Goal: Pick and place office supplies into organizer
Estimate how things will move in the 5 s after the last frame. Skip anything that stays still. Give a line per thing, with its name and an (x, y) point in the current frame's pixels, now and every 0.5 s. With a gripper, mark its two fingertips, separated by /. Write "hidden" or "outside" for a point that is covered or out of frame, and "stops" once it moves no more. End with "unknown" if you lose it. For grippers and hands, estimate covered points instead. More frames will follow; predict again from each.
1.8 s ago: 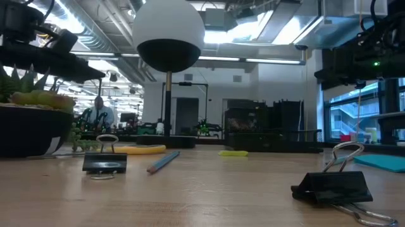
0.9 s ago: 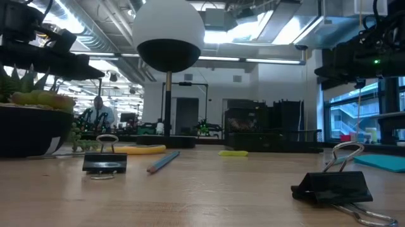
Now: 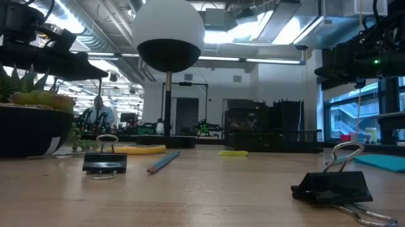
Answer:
robot's right gripper: (315, 72)/(316, 73) (312, 69)/(316, 72) (313, 47)/(314, 51) (311, 8)/(309, 12) (285, 26)/(282, 30) (287, 29)/(279, 35) (297, 76)/(289, 78) (309, 106)/(298, 107) (341, 130)/(326, 130) (368, 153)/(348, 151) (370, 163)/(349, 159)

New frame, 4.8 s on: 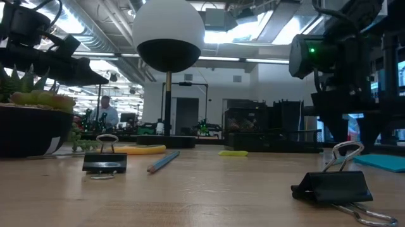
light teal pencil: (349, 158) (349, 158) (349, 158) (349, 158) (349, 158) (349, 158) (349, 158) (329, 156) (320, 156) (303, 146) (283, 112)
robot's right gripper: (365, 159)/(344, 156) (372, 163)/(351, 159) (375, 163)/(354, 160) (372, 163)/(357, 160) (370, 163)/(356, 161) (369, 163)/(356, 161) (367, 162)/(357, 161) (363, 162)/(360, 161) (361, 159)/(358, 159) (340, 144)/(337, 144) (307, 89)/(306, 88)

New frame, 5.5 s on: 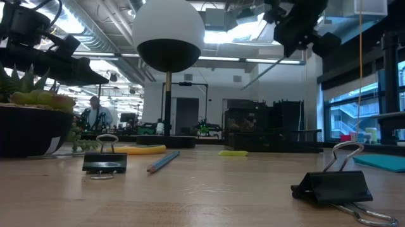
light teal pencil: (263, 73) (261, 79) (258, 86) (252, 100) (250, 111) (252, 115) (254, 115) stops
robot's right gripper: (287, 57)/(286, 56) (281, 61)/(280, 60) (277, 66)/(276, 65) (269, 81)/(267, 81) (266, 93)/(265, 93) (267, 98)/(264, 97) (267, 98)/(264, 97) (269, 92)/(261, 88) (273, 60)/(268, 53) (288, 60)/(282, 56) (313, 62)/(306, 63)

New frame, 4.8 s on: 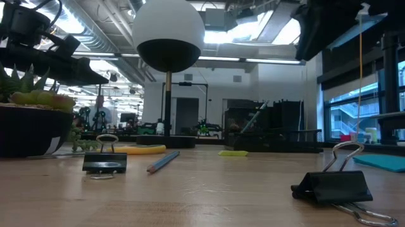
robot's left gripper: (105, 83)/(108, 82) (105, 83)/(108, 82) (105, 83)/(108, 82) (105, 83)/(108, 82) (105, 83)/(108, 82) (105, 83)/(108, 82) (105, 83)/(108, 82) (105, 83)/(108, 82) (105, 83)/(108, 82) (105, 83)/(108, 82) (115, 53)/(115, 50)
robot's right gripper: (305, 60)/(298, 60) (316, 60)/(309, 64) (326, 55)/(314, 66) (396, 39)/(359, 61) outside outside outside outside outside stops

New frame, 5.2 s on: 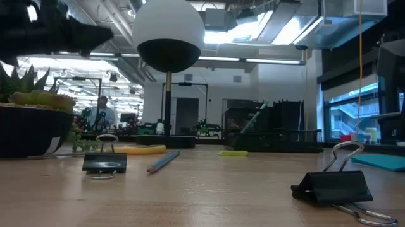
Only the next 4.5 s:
robot's left gripper: (114, 33)/(112, 29) (128, 29)/(126, 25) (177, 20)/(176, 18) (229, 41)/(230, 39) (294, 82)/(298, 79) (330, 118)/(336, 116) (358, 138)/(367, 136) (367, 159)/(374, 159) (366, 163)/(370, 163) (366, 164)/(370, 164)

